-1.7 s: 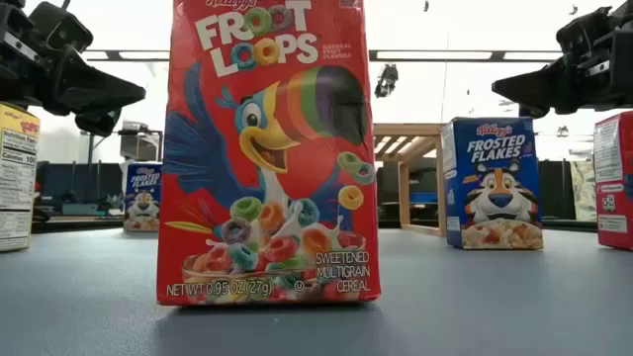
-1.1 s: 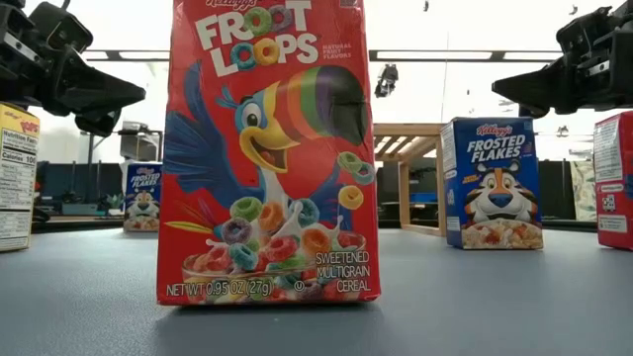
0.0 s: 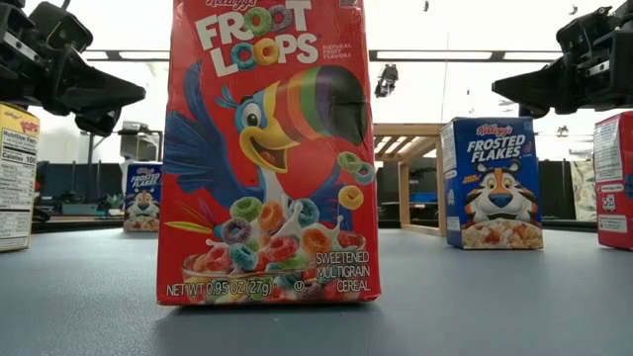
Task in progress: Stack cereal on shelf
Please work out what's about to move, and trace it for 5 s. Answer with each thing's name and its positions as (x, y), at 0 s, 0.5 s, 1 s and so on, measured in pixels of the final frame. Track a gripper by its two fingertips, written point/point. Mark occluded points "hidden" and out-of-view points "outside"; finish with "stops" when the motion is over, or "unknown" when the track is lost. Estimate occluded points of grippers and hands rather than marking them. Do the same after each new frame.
robot's left gripper: (142, 94)/(142, 94) (142, 94)/(142, 94) (142, 93)/(142, 93) (142, 94)/(142, 94) (143, 90)/(143, 90) (148, 39)/(148, 39) (145, 1)/(145, 1) (135, 2)/(135, 1) (110, 36)/(108, 34) (87, 92)/(75, 73) (35, 105)/(4, 77)

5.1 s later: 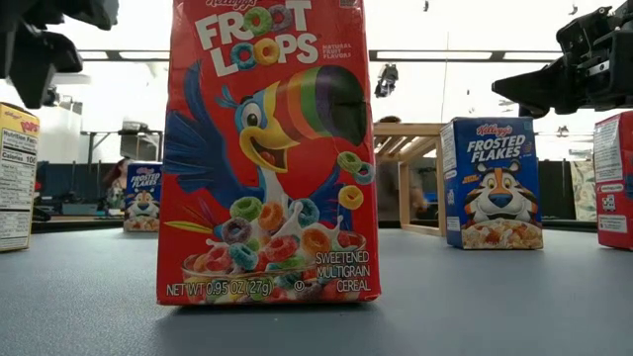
yellow Corn Pops cereal box: (8, 176) (8, 176) (8, 176) (10, 176) (29, 149) (60, 103) (129, 54) (186, 14) hidden hidden hidden
robot's left gripper: (29, 105)/outside outside outside outside outside (62, 77)/(44, 64) (137, 30)/(132, 23) (162, 21)/(162, 23) (181, 15)/(185, 14) (230, 13)/(233, 9) (243, 50)/(246, 46)

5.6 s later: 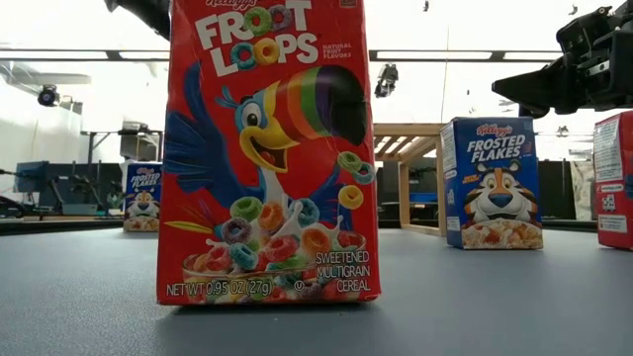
robot's left gripper: (232, 74)/(234, 73) (225, 70)/(227, 69) (242, 87)/(244, 85) (241, 95)/(241, 91) (241, 99)/(240, 97) (242, 105)/(241, 102) (242, 104)/(241, 101) (242, 103)/(241, 98) (235, 81)/(234, 77) (235, 48)/(232, 37) (217, 63)/(219, 58)

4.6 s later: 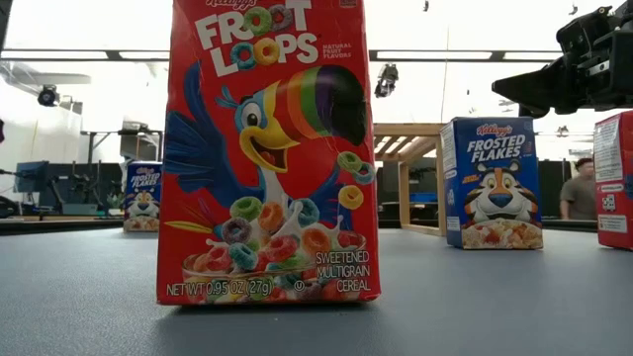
robot's left gripper: (232, 53)/(230, 43) (214, 64)/(217, 60) (214, 88)/(219, 85) (215, 100)/(222, 96) (218, 118)/(227, 114) (230, 129)/(237, 126) (233, 128)/(238, 127) (234, 123)/(236, 122) (237, 128)/(238, 127) stops

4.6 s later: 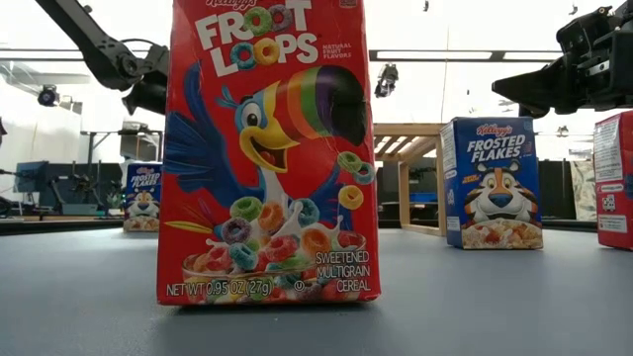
robot's left gripper: (239, 126)/(239, 124) (240, 124)/(240, 122) (240, 124)/(240, 122) (240, 122)/(240, 121) (243, 113)/(242, 112) (255, 119)/(253, 116) (258, 123)/(256, 119) (257, 128)/(254, 123) (253, 125)/(250, 120) (243, 121)/(241, 115) (243, 123)/(241, 119)

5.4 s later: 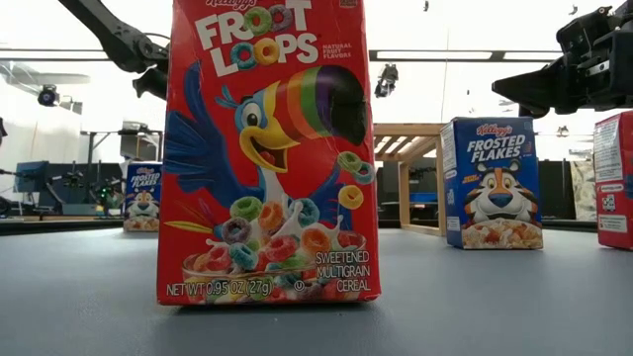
robot's left gripper: (241, 127)/(241, 124) (238, 127)/(239, 124) (222, 118)/(223, 114) (213, 93)/(210, 85) (214, 35)/(209, 22) (234, 43)/(231, 29) (244, 27)/(242, 13) (243, 27)/(241, 13) (242, 27)/(241, 13) (244, 33)/(242, 18) (245, 38)/(243, 23)
robot's right gripper: (494, 97)/(494, 97) (494, 97)/(494, 97) (495, 97)/(494, 97) (494, 97)/(494, 97) (494, 97)/(494, 97) (494, 97)/(494, 97) (493, 87)/(493, 87) (494, 76)/(494, 76) (522, 14)/(522, 14) (496, 47)/(496, 48) (498, 100)/(498, 100)

